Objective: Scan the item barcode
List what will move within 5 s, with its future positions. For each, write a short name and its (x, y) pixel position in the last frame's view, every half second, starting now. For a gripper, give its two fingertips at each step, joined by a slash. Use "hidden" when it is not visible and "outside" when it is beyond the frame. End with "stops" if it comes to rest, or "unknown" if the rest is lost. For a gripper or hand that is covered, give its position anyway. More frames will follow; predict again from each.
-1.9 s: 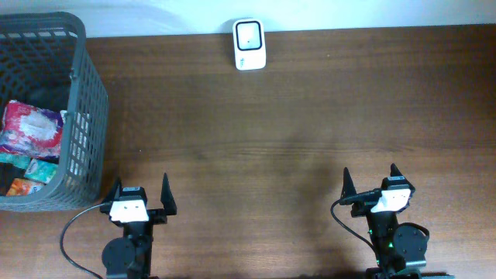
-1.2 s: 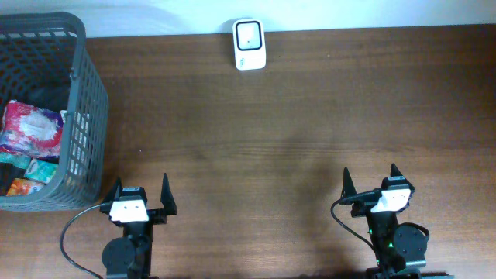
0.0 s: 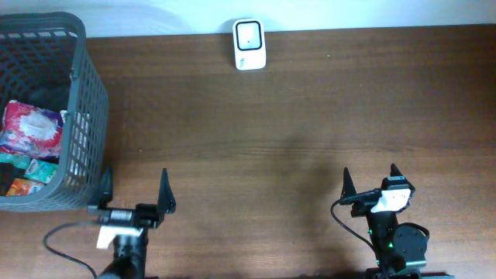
red and purple packet: (31, 129) (31, 129) (31, 129) (32, 131) (22, 104) (9, 69) (81, 34) (210, 84) (277, 128) (276, 127) (267, 126)
robot's left gripper: (111, 171)/(163, 175) (21, 146)/(102, 143) outside outside/(20, 94) (4, 126)/(37, 124) (6, 110)/(6, 110) (6, 17)/(6, 17) (258, 94)/(258, 94) (228, 93)/(252, 89) (251, 124)/(274, 124) (233, 96)/(234, 96)

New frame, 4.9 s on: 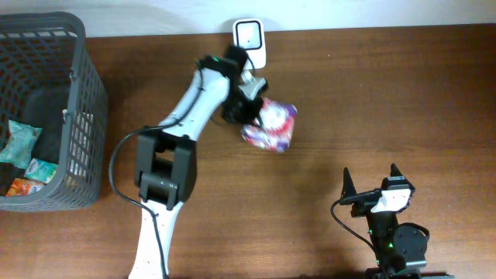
red and purple packet: (269, 125) (262, 130) (256, 135) (258, 135) (276, 132) (314, 129) (340, 129) stops
white tube with gold cap: (76, 144) (76, 144) (76, 144) (76, 144) (76, 144) (76, 144) (76, 144) hidden (76, 144) (76, 144) (37, 110)
robot's left gripper: (259, 124)/(260, 124) (209, 111)/(211, 112) (275, 106)/(302, 121) (204, 129)/(231, 131) (246, 141)/(262, 142) (312, 126)/(317, 125) (317, 133)/(341, 131) (134, 35)/(169, 27) outside/(29, 96) (61, 155)/(80, 146) (63, 140)/(64, 139)

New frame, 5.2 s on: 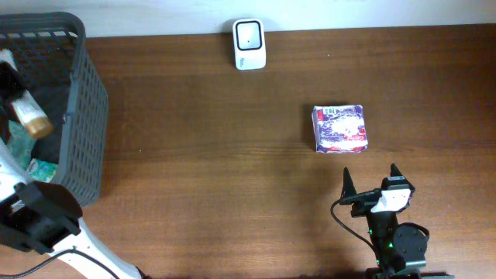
white tube with gold cap: (21, 96) (52, 51) (244, 104) (245, 139) (243, 162) (243, 166) (243, 166) (254, 143) (272, 106) (279, 47) (256, 39)
robot's left gripper: (16, 94)/(18, 92) (50, 41)/(52, 40) (249, 102)/(251, 102) (247, 139)/(249, 139) (240, 154)/(251, 157) (221, 136)/(249, 139) (225, 162)/(253, 163) (245, 174)/(249, 174) (270, 117)/(272, 117) (279, 61)/(281, 62) (251, 50)/(252, 49)

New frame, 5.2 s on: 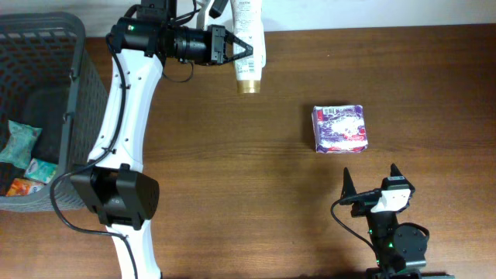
white tube with gold cap: (247, 36) (239, 33) (235, 39) (234, 45) (233, 51) (231, 76) (230, 100) (238, 120) (263, 134) (279, 137) (294, 137)
robot's left gripper: (251, 51)/(252, 50) (244, 47)/(245, 47) (239, 52)/(239, 52) (235, 57)/(236, 57) (235, 62)/(236, 62) (243, 74)/(244, 74) (207, 89)/(209, 89) (244, 136)/(248, 136) (250, 114)/(283, 117) (251, 141)/(269, 139) (294, 141)/(301, 139)

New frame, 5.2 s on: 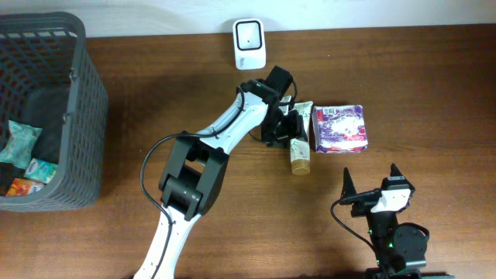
small teal tissue pack: (41, 170) (41, 170) (41, 170) (41, 170) (41, 170) (41, 170) (41, 170) hidden (24, 48) (136, 26) (200, 33)
robot's left gripper: (288, 144)/(308, 139) (238, 93)/(271, 87) (142, 48)/(188, 39) (26, 67)/(72, 41) outside/(4, 35) (8, 137)/(43, 110) (38, 176)/(66, 152) (45, 170)/(45, 170) (15, 69)/(15, 69) (146, 23)/(146, 23) (201, 37)/(201, 37)

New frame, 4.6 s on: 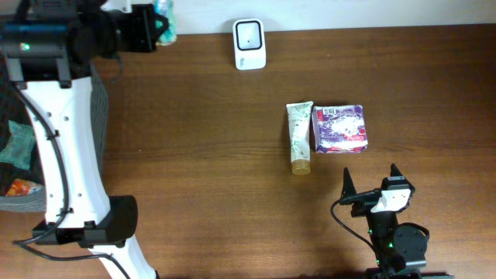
small teal tissue pack: (164, 20) (208, 36) (243, 71) (227, 105) (267, 136) (277, 146) stops
robot's left gripper: (166, 25)/(166, 25) (212, 42)/(212, 42) (243, 75)/(243, 75) (232, 103)/(232, 103) (267, 134)/(271, 134) (239, 107)/(265, 106) (51, 68)/(104, 44) outside/(11, 64) outside/(3, 106) (1, 161)/(36, 138) (17, 193)/(36, 173)

